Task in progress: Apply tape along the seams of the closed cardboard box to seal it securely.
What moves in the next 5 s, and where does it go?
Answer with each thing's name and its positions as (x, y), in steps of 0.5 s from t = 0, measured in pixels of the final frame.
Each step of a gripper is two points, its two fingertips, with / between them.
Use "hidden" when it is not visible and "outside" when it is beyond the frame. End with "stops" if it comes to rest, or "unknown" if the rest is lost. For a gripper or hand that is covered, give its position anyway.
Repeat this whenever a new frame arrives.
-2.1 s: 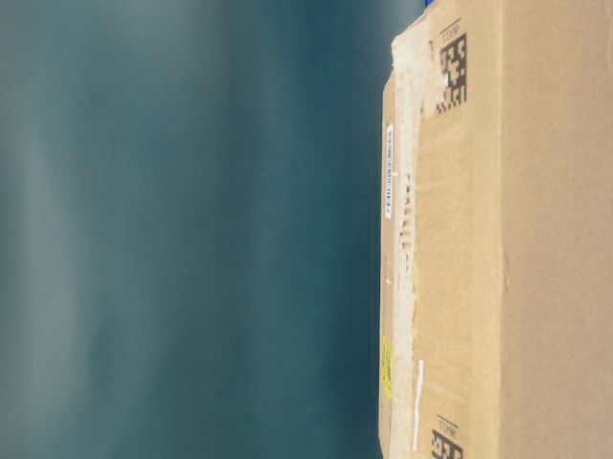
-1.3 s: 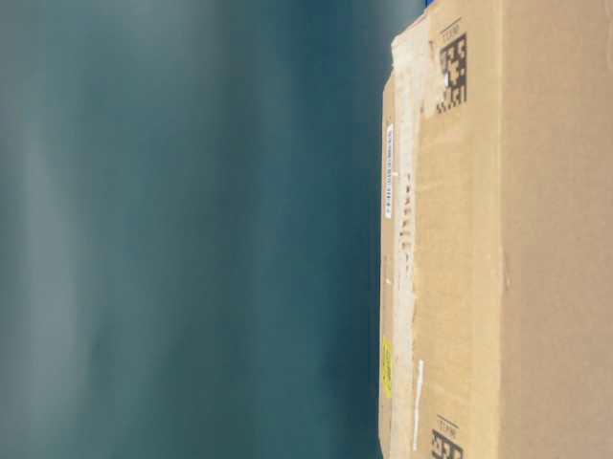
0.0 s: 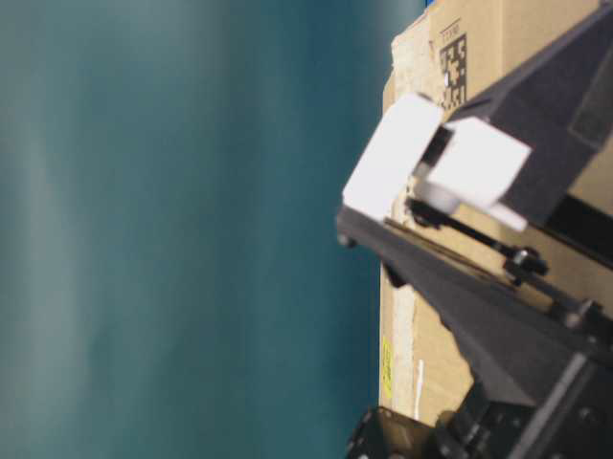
strip of brown tape: hidden hidden hidden (554, 63) (318, 160) (344, 186) (369, 213) (390, 235) (393, 238) (397, 240) (401, 243)
left gripper: outside outside outside (469, 108)/(485, 117) (228, 220)/(246, 230) (268, 240)/(283, 248) (307, 259)/(320, 267) (340, 276)/(352, 283) (350, 281)/(361, 289) (358, 286)/(368, 295) (366, 293)/(375, 301)
right gripper: outside outside outside outside outside outside outside (197, 148)/(208, 146) (247, 195)/(260, 192) (321, 218)/(335, 215) (390, 225)/(405, 223)

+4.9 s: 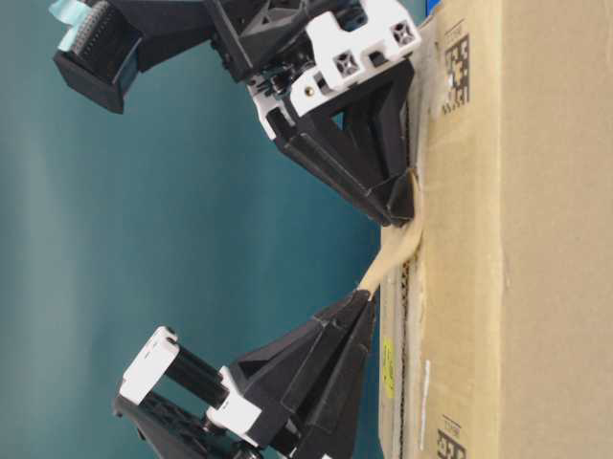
strip of brown tape: (400, 241) (403, 249) (402, 254) (401, 262) (402, 268) (405, 273) (404, 272) (403, 270) (403, 269) (405, 269) (422, 272)
left gripper: (363, 291)/(373, 298) (377, 301)/(386, 311) (323, 264)/(394, 321) (339, 274)/(402, 332) (344, 278)/(404, 337) (349, 284)/(406, 343) (312, 295)/(359, 337) (275, 306)/(311, 331) (284, 300)/(310, 315) (357, 273)/(374, 285) (410, 261)/(421, 271)
right gripper: (390, 225)/(405, 223) (390, 226)/(406, 224) (389, 227)/(404, 225) (390, 227)/(406, 225) (392, 226)/(408, 224) (399, 229)/(417, 228) (358, 227)/(373, 225) (316, 224)/(329, 222) (312, 235)/(324, 233) (360, 265)/(371, 260) (398, 274)/(412, 268)

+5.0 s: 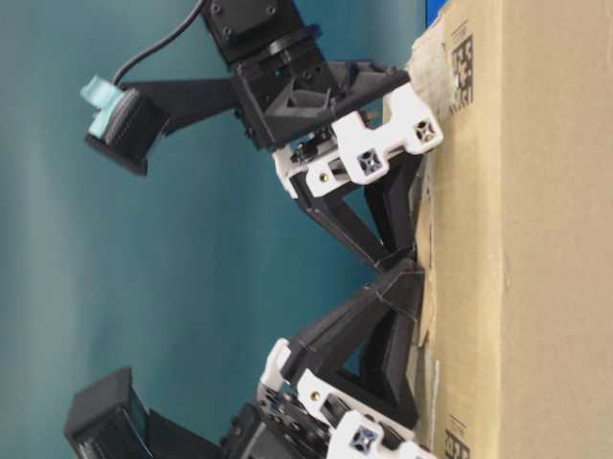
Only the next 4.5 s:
strip of brown tape: (422, 272) (416, 272) (409, 272) (405, 271) (428, 273) (431, 274) (422, 273) (410, 272) stops
left gripper: (410, 261)/(421, 271) (402, 299)/(412, 309) (394, 338)/(402, 347) (380, 264)/(394, 272) (425, 285)/(437, 293) (421, 324)/(437, 331) (422, 364)/(434, 371) (303, 416)/(315, 422) outside outside
right gripper: (398, 274)/(412, 268) (375, 246)/(387, 240) (351, 217)/(363, 213) (347, 288)/(360, 283) (415, 299)/(429, 294) (430, 243)/(441, 239) (387, 202)/(398, 200) (209, 107)/(220, 105) (194, 22)/(206, 19) outside

